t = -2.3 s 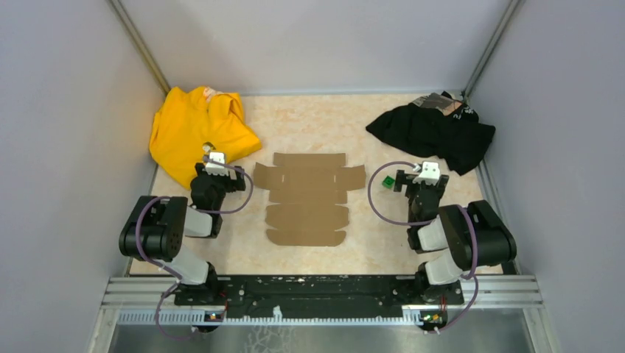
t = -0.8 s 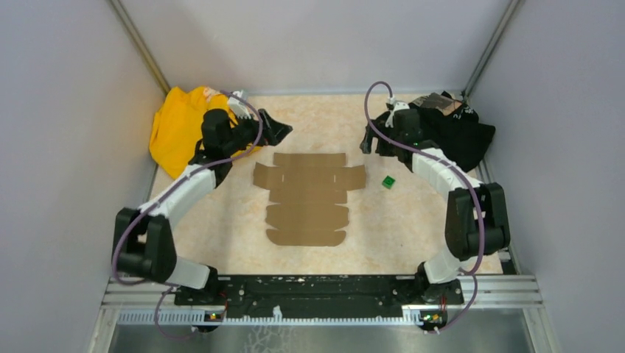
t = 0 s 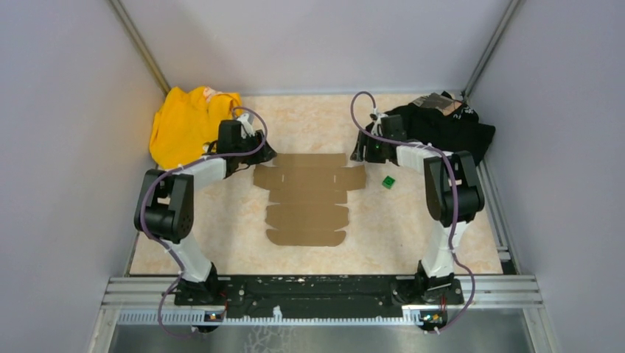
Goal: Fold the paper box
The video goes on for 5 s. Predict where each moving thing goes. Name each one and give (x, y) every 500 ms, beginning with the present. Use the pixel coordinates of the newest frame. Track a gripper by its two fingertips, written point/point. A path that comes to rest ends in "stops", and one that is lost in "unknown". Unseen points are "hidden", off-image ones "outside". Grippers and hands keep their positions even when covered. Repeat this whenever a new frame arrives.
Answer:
robot's left gripper: (266, 156)/(276, 154) (271, 159)/(277, 158) (274, 159)/(278, 158) (265, 154)/(275, 152) (266, 159)/(268, 158) (269, 158)/(271, 157) (276, 161)/(277, 161) stops
robot's right gripper: (351, 158)/(364, 159) (344, 157)/(353, 158) (343, 156)/(348, 156) (351, 154)/(355, 154) (357, 157)/(359, 157) (349, 157)/(350, 157) (346, 158)/(347, 158) (343, 161)/(344, 161) (349, 163)/(351, 163) stops

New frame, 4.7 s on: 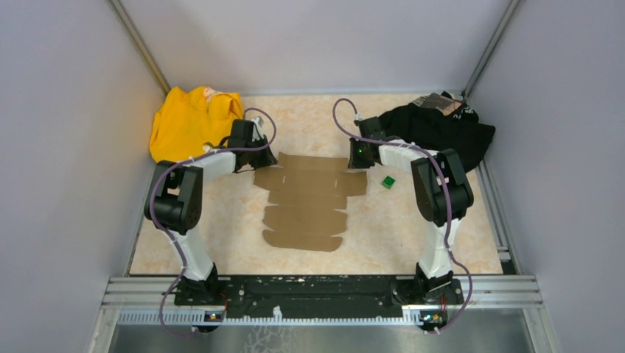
robot's left gripper: (276, 162)/(277, 162) (280, 162)/(281, 162) (284, 160)/(285, 160) (287, 161)/(288, 160) (294, 162)/(295, 162) (298, 164)/(299, 164) (298, 161)/(302, 161) (284, 151)/(290, 151) (274, 172)/(274, 172) (280, 171)/(280, 171) (287, 168)/(287, 168)
robot's right gripper: (349, 167)/(352, 167) (345, 166)/(348, 166) (336, 157)/(339, 156) (333, 159)/(335, 159) (328, 158)/(330, 158) (320, 162)/(322, 162) stops

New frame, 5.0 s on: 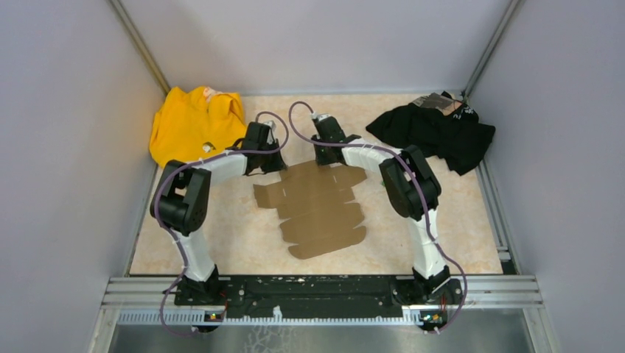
robot's left gripper: (286, 168)/(286, 168) (293, 167)/(293, 167) (296, 141)/(296, 141) (261, 127)/(285, 123) (263, 170)/(285, 166) (264, 189)/(266, 189) (267, 194)/(267, 194) (259, 211)/(263, 210) (263, 216)/(266, 215) (265, 212)/(267, 211) (261, 211)/(266, 209)
robot's right gripper: (318, 162)/(321, 162) (318, 163)/(321, 162) (315, 161)/(321, 160) (318, 158)/(342, 153) (352, 191)/(359, 190) (367, 206)/(370, 205) (370, 210)/(373, 210) (358, 201)/(360, 201) (351, 199)/(352, 199) stops

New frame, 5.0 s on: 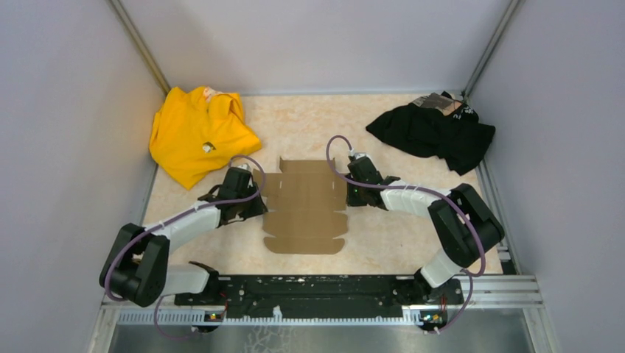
robot's left gripper: (260, 211)/(266, 209) (256, 212)/(263, 209) (257, 205)/(264, 203) (258, 204)/(264, 202) (260, 204)/(265, 202) (261, 206)/(265, 205) (262, 204)/(267, 203) (266, 204)/(270, 203) (271, 205)/(276, 203) (277, 206)/(282, 205) (282, 201)/(286, 200)

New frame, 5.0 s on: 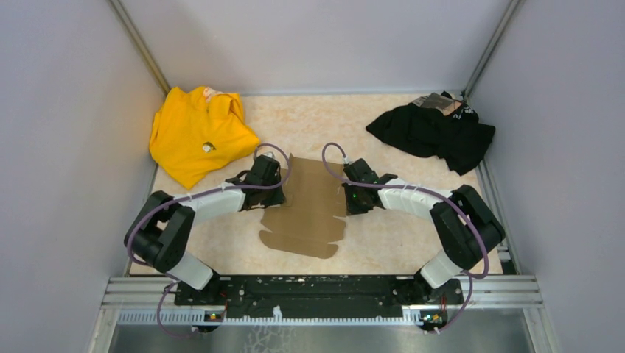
robot's left gripper: (282, 201)/(286, 200) (282, 199)/(287, 198) (282, 199)/(286, 198) (283, 199)/(287, 198) (285, 201)/(289, 200) (285, 201)/(289, 200) (285, 193)/(291, 192) (265, 175)/(290, 170) (263, 217)/(282, 212) (267, 226)/(287, 220) (275, 224)/(295, 217)
robot's right gripper: (347, 213)/(349, 213) (347, 211)/(349, 211) (346, 209)/(348, 209) (334, 200)/(336, 200) (328, 205)/(330, 205) (326, 206)/(328, 205) (318, 206)/(328, 202) (326, 154)/(352, 151) (327, 147)/(347, 139) (323, 150)/(336, 144) (325, 156)/(336, 150)

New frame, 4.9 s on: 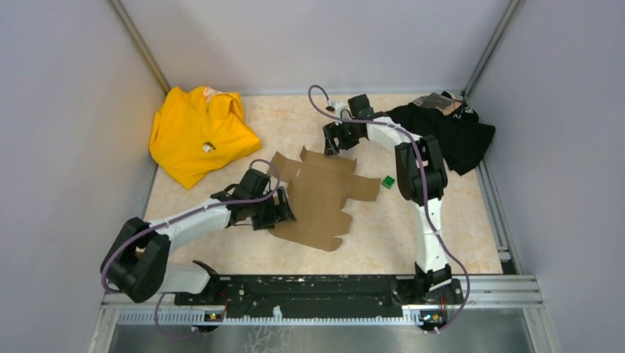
flat brown cardboard box blank: (317, 198) (308, 201) (302, 204) (294, 208) (291, 211) (294, 210) (308, 203) (321, 204) (328, 206) stops
robot's left gripper: (274, 226)/(295, 220) (259, 214)/(278, 204) (251, 205)/(270, 196) (249, 203)/(269, 194) (248, 205)/(267, 197) (251, 206)/(269, 197) (254, 198)/(272, 190) (259, 175)/(279, 166) (274, 164)/(287, 152) (284, 155)/(292, 147) (294, 155)/(301, 150)
robot's right gripper: (325, 155)/(337, 149) (327, 163)/(337, 158) (327, 177)/(336, 172) (328, 186)/(331, 184) (325, 195)/(328, 194) (328, 194)/(328, 194) (335, 174)/(335, 174) (340, 175)/(340, 174) (350, 171)/(350, 170) (345, 171)/(346, 171) (341, 171)/(342, 171)

